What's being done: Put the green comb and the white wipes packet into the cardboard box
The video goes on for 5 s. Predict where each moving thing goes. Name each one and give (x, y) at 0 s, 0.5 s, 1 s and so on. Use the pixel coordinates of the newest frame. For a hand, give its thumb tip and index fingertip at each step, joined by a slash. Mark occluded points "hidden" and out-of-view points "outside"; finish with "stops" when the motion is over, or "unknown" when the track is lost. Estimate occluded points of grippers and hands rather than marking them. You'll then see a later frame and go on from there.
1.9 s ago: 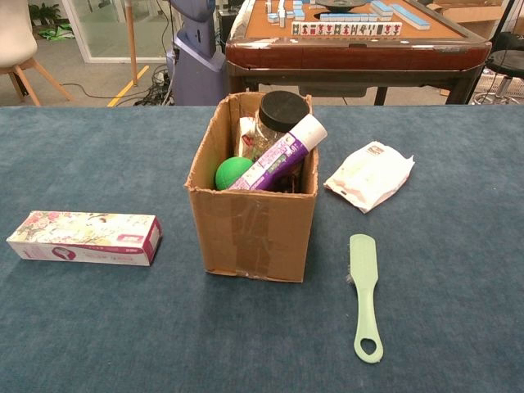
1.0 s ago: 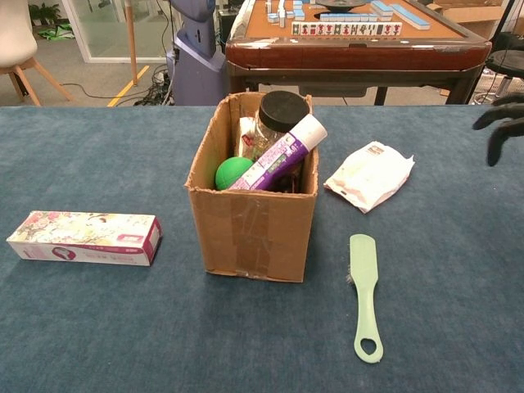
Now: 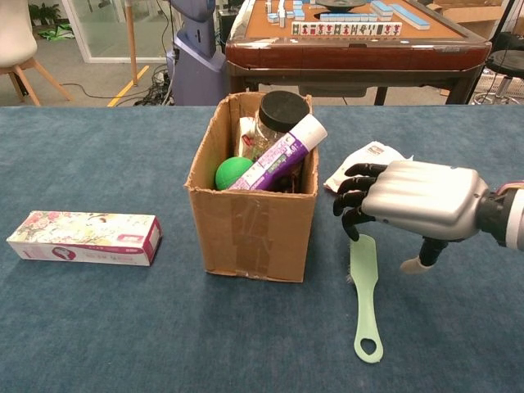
light green brush comb: (365, 295) (365, 295) (366, 295) (370, 294) (364, 290) (363, 285) (391, 264) (377, 170) (324, 129) (281, 113) (253, 143)
five-fingered robot hand: (403, 268)/(356, 239) (390, 273)/(345, 244) (386, 279)/(344, 251) (386, 278)/(358, 255) (379, 275)/(356, 256) (379, 270)/(359, 252) (409, 245)/(386, 223) (401, 154)/(377, 128) (346, 119)/(328, 93) (305, 102)/(283, 71) (303, 101)/(262, 44)

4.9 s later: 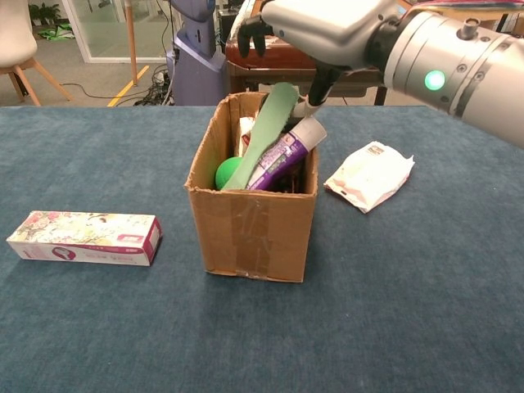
light green brush comb: (260, 139) (223, 158) stops
white wipes packet: (370, 176) (370, 176) (370, 176) (370, 176) (370, 176) (370, 176) (370, 176) (371, 179) (377, 174) (386, 135) (366, 72)
five-fingered robot hand: (290, 110)/(244, 55) (354, 65)/(336, 0) (424, 107)/(395, 51) (473, 149)/(433, 99) (436, 184)/(389, 130) (399, 198)/(354, 146) (383, 202)/(339, 152) (380, 205)/(338, 160) (382, 196)/(348, 159) (385, 156)/(357, 118) (365, 97)/(335, 51)

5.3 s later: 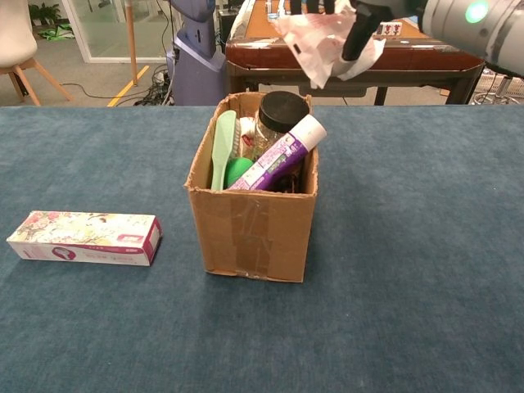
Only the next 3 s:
light green brush comb: (223, 158) (223, 158) (223, 157) (224, 154) (226, 147) stops
white wipes packet: (329, 43) (254, 84) (232, 108) (229, 113) stops
five-fingered robot hand: (334, 71)/(297, 20) (266, 112)/(219, 60) (250, 130)/(196, 75) (264, 115)/(210, 49) (298, 84)/(259, 14) outside outside

